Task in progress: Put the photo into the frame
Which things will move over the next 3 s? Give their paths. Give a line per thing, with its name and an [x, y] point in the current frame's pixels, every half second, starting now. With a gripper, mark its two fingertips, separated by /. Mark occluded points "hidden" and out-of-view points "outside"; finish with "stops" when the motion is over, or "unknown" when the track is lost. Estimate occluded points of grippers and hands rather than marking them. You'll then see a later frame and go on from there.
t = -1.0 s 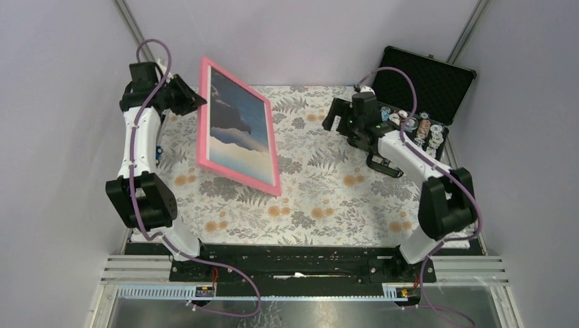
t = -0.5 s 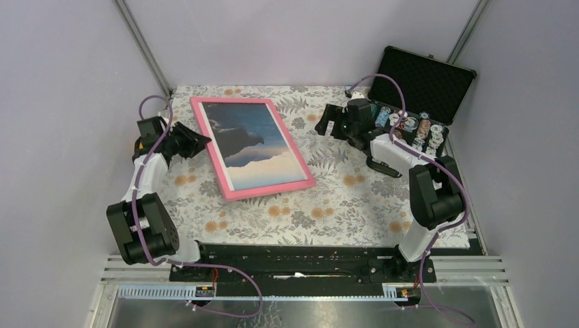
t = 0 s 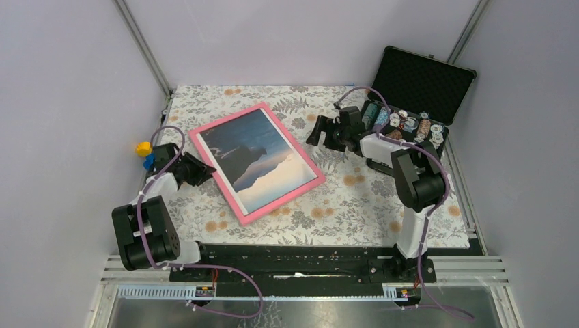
pink picture frame with sky photo: [255, 159] [256, 160] [256, 161] [252, 160] [239, 149] [234, 144] [230, 140]
robot's left gripper: [211, 174]/[214, 170] [203, 179]/[209, 171] [218, 149]/[237, 142] [214, 150]/[236, 146] [205, 148]/[228, 144] [201, 149]/[224, 144] [211, 149]/[233, 146]
robot's right gripper: [307, 142]/[325, 146] [303, 141]/[321, 147] [299, 173]/[319, 185] [294, 193]/[302, 200] [262, 188]/[266, 192] [245, 176]/[251, 182] [274, 159]/[297, 164]

